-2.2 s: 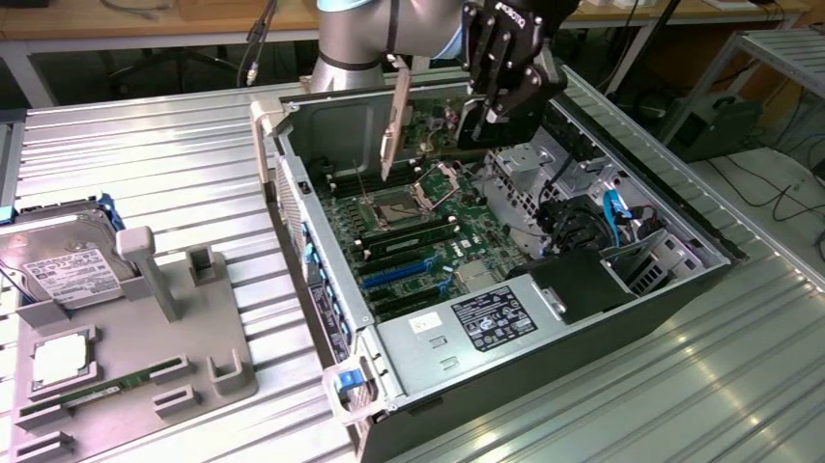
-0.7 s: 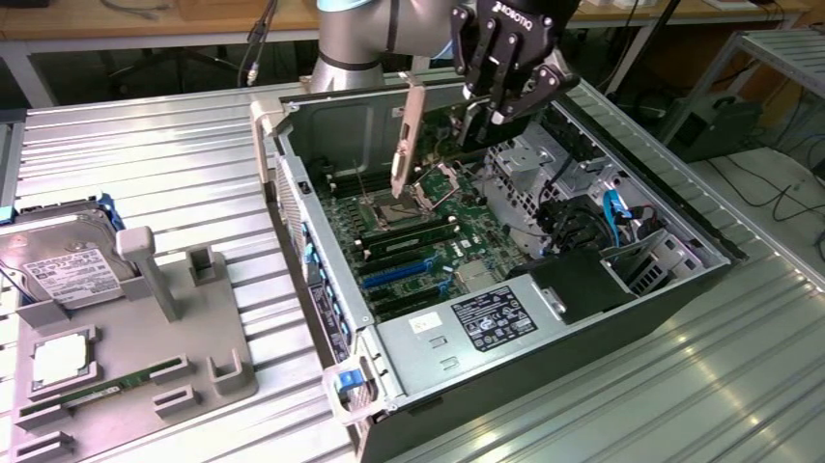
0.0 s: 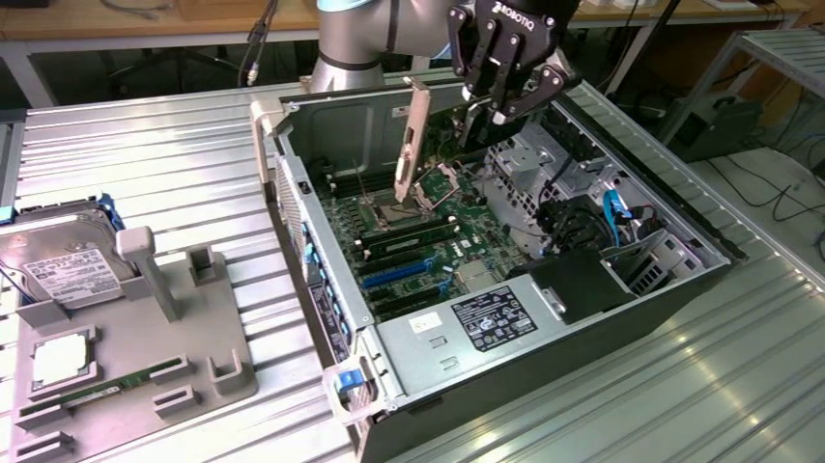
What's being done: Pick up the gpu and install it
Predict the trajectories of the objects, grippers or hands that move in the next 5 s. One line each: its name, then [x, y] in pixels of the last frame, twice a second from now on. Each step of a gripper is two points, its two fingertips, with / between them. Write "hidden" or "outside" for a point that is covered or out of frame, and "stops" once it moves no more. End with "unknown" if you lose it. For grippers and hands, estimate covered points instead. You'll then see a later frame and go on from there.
green graphics card: [464, 130] [462, 127] [461, 128] [460, 129] [458, 129] [456, 131] [454, 132] [451, 133] [449, 134] stops
gripper: [471, 126]/[484, 137] [470, 127]/[483, 138] [470, 128]/[481, 140] [468, 129]/[479, 140] [468, 129]/[479, 140] [465, 129]/[477, 141] [463, 130]/[474, 141] [460, 131]/[471, 142] [458, 131]/[469, 142] stops

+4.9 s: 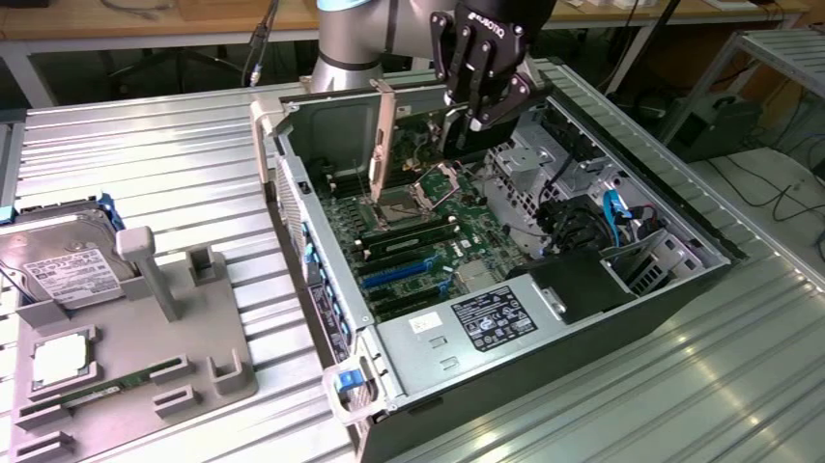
green graphics card: [443, 135] [443, 137] [443, 138] [443, 139] [443, 140] [442, 141] [442, 141] [442, 143] [442, 146] [442, 149] [438, 154]
gripper: [453, 132]/[464, 143] [453, 133]/[464, 145] [453, 135]/[464, 146] [452, 136]/[463, 147] [452, 137]/[463, 148] [452, 138]/[463, 149] [452, 139]/[463, 150] [453, 139]/[463, 151] [453, 141]/[464, 153] [454, 145]/[464, 156] [453, 148]/[463, 160]

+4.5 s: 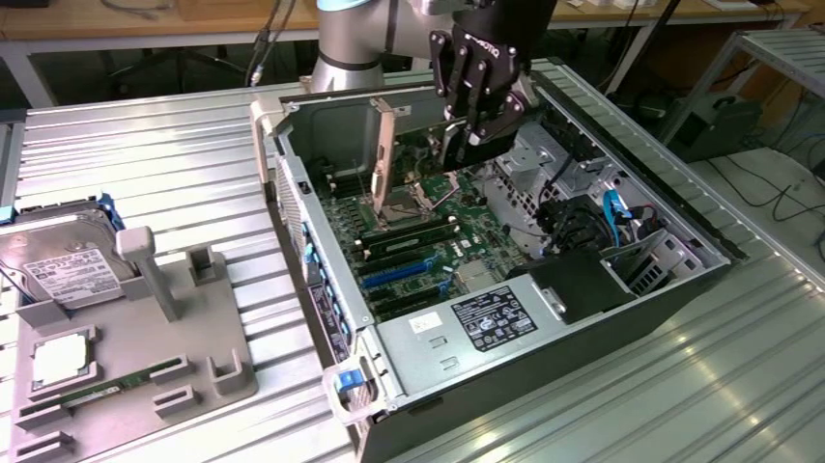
green graphics card: [442, 149] [438, 154] [434, 159] [431, 165] [427, 170] [424, 174] [422, 179] [418, 185] [417, 188] stops
gripper: [454, 145]/[464, 156] [453, 148]/[463, 160] [451, 154]/[460, 166] [444, 162]/[453, 173] [437, 165]/[446, 176] [434, 168]/[443, 179] [432, 175]/[441, 186] [429, 183]/[437, 194] [428, 186]/[436, 198] stops

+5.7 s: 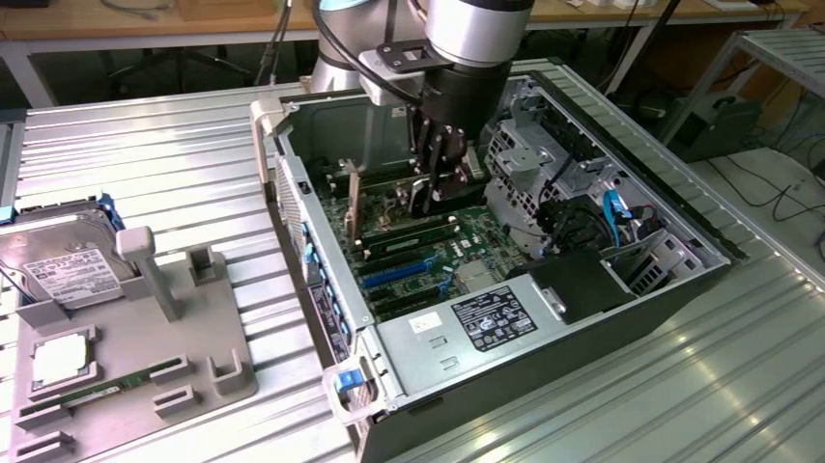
green graphics card: [415, 197] [415, 200] [415, 201] [414, 204] [414, 208] [413, 211] [413, 214] [412, 217] [410, 219] stops
gripper: [425, 196]/[432, 207] [424, 197]/[431, 209] [424, 199]/[431, 210] [423, 202]/[430, 214] [422, 205]/[429, 217] [421, 207]/[428, 218] [421, 209]/[428, 220] [420, 212]/[427, 224] [419, 214]/[425, 226] stops

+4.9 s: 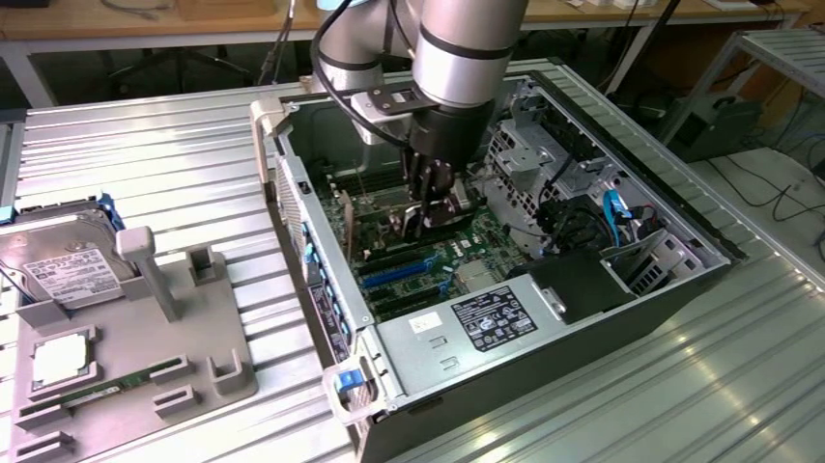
gripper: [417, 220]/[424, 232] [417, 222]/[424, 234] [415, 226]/[422, 238] [413, 227]/[420, 238] [411, 228]/[418, 239] [411, 229]/[418, 240] [411, 231]/[418, 242] stops

